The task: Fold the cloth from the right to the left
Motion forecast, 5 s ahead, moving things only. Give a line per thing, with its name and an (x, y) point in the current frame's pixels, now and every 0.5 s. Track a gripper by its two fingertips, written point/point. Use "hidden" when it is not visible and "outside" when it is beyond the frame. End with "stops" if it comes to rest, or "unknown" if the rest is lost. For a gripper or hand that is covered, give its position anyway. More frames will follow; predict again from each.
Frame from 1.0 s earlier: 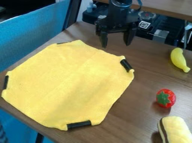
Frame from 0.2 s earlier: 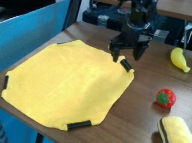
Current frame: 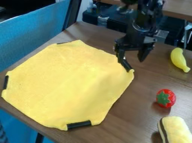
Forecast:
yellow cloth with black tabs: (69, 85) (69, 85) (69, 85) (69, 85) (70, 84) (71, 84) (65, 85) (58, 86) (52, 85) (49, 85) (47, 85)
black robot gripper: (120, 63)/(141, 62) (120, 64)/(141, 63) (118, 67)/(138, 66) (120, 69)/(132, 68) (120, 65)/(129, 64) (121, 61)/(126, 59) (91, 68)/(96, 67) (55, 73)/(61, 73) (32, 72)/(37, 72) (22, 74)/(28, 74) (16, 77)/(21, 77)

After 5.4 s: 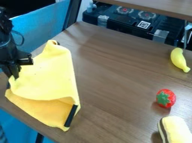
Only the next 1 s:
black robot gripper: (11, 79)/(16, 79) (4, 80)/(18, 79) (0, 81)/(19, 79)

